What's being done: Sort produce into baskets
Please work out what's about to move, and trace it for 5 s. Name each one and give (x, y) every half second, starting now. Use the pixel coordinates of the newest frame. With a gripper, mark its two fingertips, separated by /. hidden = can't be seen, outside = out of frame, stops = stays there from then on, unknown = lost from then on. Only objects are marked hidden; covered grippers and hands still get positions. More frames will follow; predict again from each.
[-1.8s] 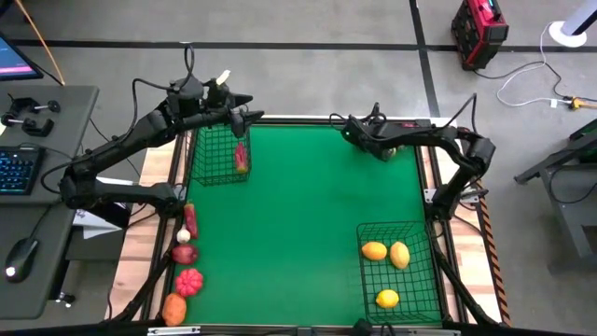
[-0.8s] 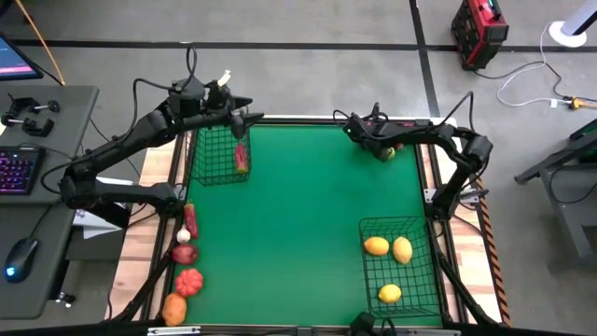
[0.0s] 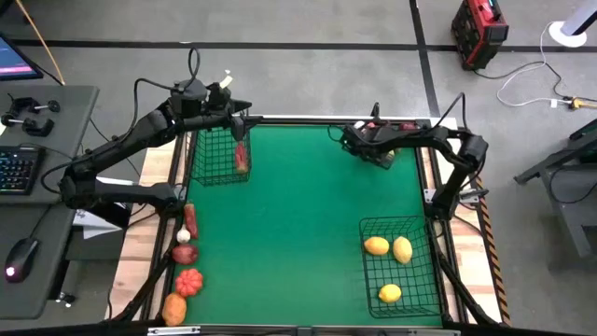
red tomato: hidden hidden hidden (368, 137) (368, 137) (368, 137) (366, 135) (368, 135) (371, 138) (381, 152) (392, 165)
robot's right gripper: (359, 153)/(370, 157) (355, 146)/(366, 150) (355, 120)/(367, 123) (345, 122)/(362, 131) (347, 110)/(362, 122) (363, 122)/(379, 136) (363, 126)/(376, 141) (367, 127)/(377, 143) (370, 135)/(381, 151) (370, 158)/(387, 171) (367, 150)/(385, 161)

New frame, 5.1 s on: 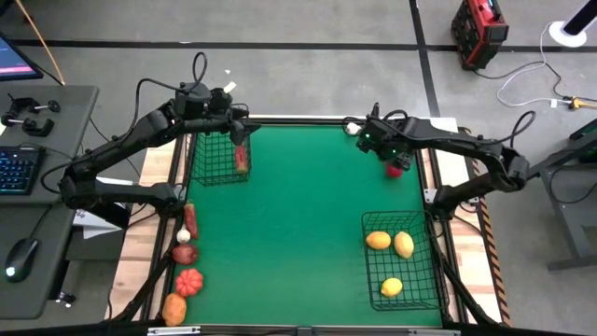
red tomato: (394, 168) (387, 168) (380, 168) (370, 169) (365, 174) (366, 176) (364, 168) (366, 162) (363, 161) (366, 163) (370, 166)
robot's right gripper: (367, 151)/(386, 161) (372, 154)/(394, 160) (374, 161)/(396, 160) (372, 163)/(393, 163) (357, 168)/(376, 172) (356, 171)/(375, 173) (355, 168)/(375, 170) (358, 160)/(378, 163) (351, 157)/(370, 160) (354, 160)/(370, 162) (355, 161)/(369, 162)

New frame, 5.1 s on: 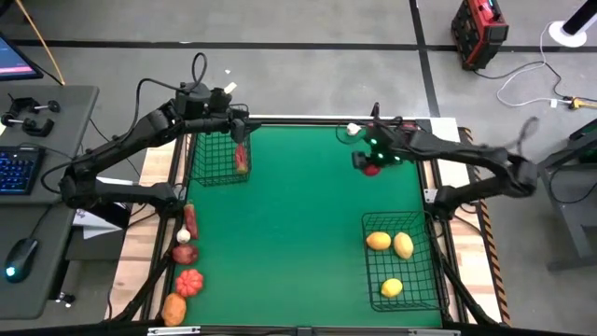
red tomato: (371, 167) (382, 211) (402, 258) (393, 276) (397, 276) stops
green bitter gourd: hidden (388, 147) (388, 147) (388, 147) (388, 147) (388, 147) (362, 141) (335, 135) (309, 129) (257, 138) (225, 145)
yellow lemon: (392, 287) (392, 287) (396, 288) (412, 292) stops
robot's left gripper: (249, 114)/(261, 124) (255, 119)/(268, 126) (259, 124)/(270, 130) (260, 124)/(270, 131) (261, 122)/(272, 129) (263, 127)/(272, 133) (263, 128)/(273, 133) (265, 109)/(263, 117) (228, 89)/(219, 99) (234, 106)/(226, 120) (230, 117)/(218, 132)
robot's right gripper: (356, 164)/(370, 163) (360, 211)/(368, 206) (388, 262)/(398, 256) (379, 256)/(390, 250) (353, 154)/(369, 154) (374, 150)/(394, 148) (376, 159)/(395, 151) (372, 159)/(385, 153) (305, 141)/(311, 139) (250, 157)/(256, 154) (220, 153)/(232, 150)

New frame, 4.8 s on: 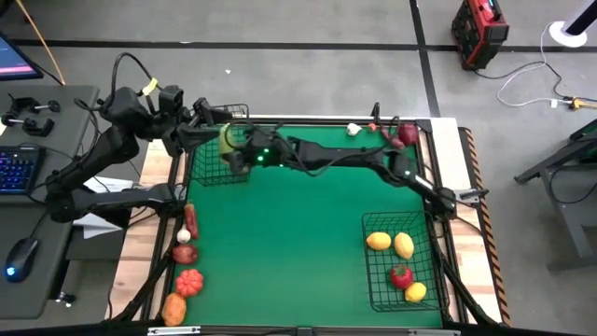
green bitter gourd: (227, 143) (223, 147) (220, 152) (216, 157) stops
dark red pomegranate: (185, 254) (185, 254) (185, 254) (185, 254) hidden hidden hidden hidden (250, 222) (319, 229) (360, 235)
robot's left gripper: (232, 116)/(220, 131) (229, 118)/(217, 133) (246, 136)/(239, 148) (257, 211)/(260, 228) (202, 244)/(203, 267) (193, 242)/(187, 267) (187, 242)/(183, 265) (190, 247)/(190, 264) (234, 223)/(234, 241) (326, 213)/(324, 232) (382, 221)/(380, 241)
robot's right gripper: (225, 154)/(232, 151) (221, 158)/(233, 154) (288, 137)/(301, 121) (348, 151)/(365, 137) (339, 187)/(351, 176) (337, 187)/(349, 177) (337, 186)/(350, 177) (337, 186)/(350, 177) (336, 163)/(348, 153) (350, 137)/(363, 122) (352, 134)/(365, 121)

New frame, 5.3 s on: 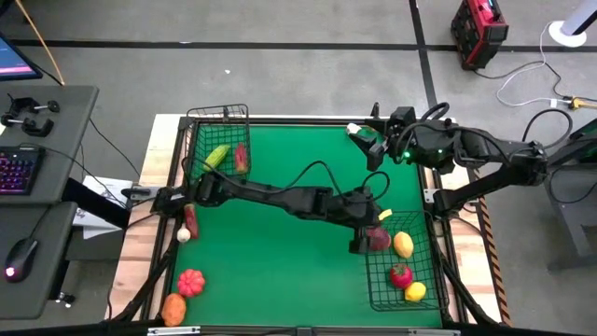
dark red pomegranate: (378, 239) (383, 287) (384, 291) (384, 291) (384, 289) (384, 287) stops
robot's left gripper: (385, 214)/(384, 240) (347, 203)/(343, 227) (280, 195)/(282, 217) (252, 178)/(259, 195) (253, 174)/(259, 193) (251, 166)/(260, 184) stops
robot's right gripper: (351, 134)/(365, 122) (351, 135)/(365, 122) (352, 142)/(366, 128) (349, 112)/(368, 113) (343, 116)/(357, 125) (347, 115)/(361, 124) (354, 144)/(369, 153) (348, 127)/(359, 140) (352, 125)/(359, 139) (354, 132)/(363, 146) (360, 137)/(371, 149)

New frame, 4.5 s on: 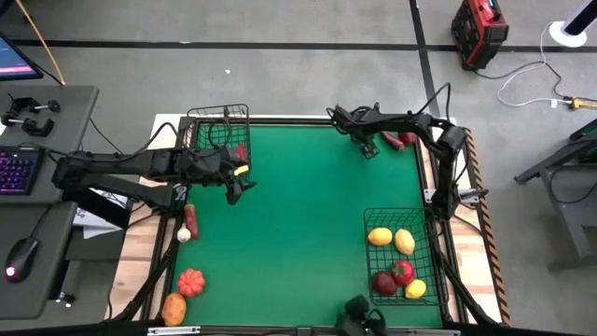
white garlic bulb: hidden hidden hidden hidden hidden hidden (290, 151) (280, 152) (270, 153) hidden hidden
robot's left gripper: (248, 164)/(256, 182) (248, 164)/(256, 182) (248, 164)/(256, 183) (248, 165)/(257, 183) (252, 177)/(256, 196) (250, 174)/(250, 194) (253, 147)/(253, 165) (250, 139)/(251, 155) (249, 135)/(250, 151) (251, 139)/(249, 154) (252, 143)/(249, 158)
robot's right gripper: (354, 132)/(363, 146) (360, 137)/(371, 149) (359, 137)/(371, 147) (362, 142)/(368, 147) (355, 129)/(363, 133) (303, 133)/(310, 135) (285, 159)/(291, 158) (282, 157)/(288, 155) (264, 155)/(269, 154) (227, 156)/(234, 152) (223, 155)/(232, 148)

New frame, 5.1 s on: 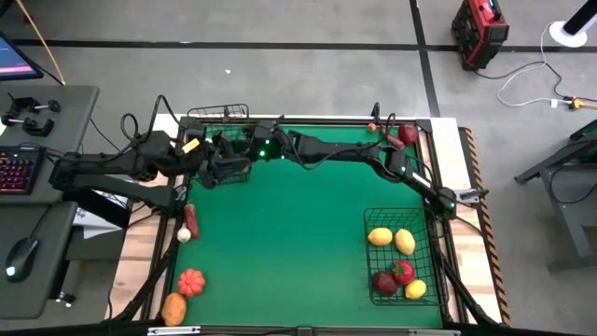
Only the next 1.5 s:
robot's left gripper: (252, 145)/(249, 160) (254, 153)/(252, 168) (270, 169)/(273, 184) (221, 208)/(234, 223)
robot's right gripper: (224, 153)/(233, 147) (260, 105)/(272, 96) (323, 112)/(337, 97) (340, 152)/(355, 142)

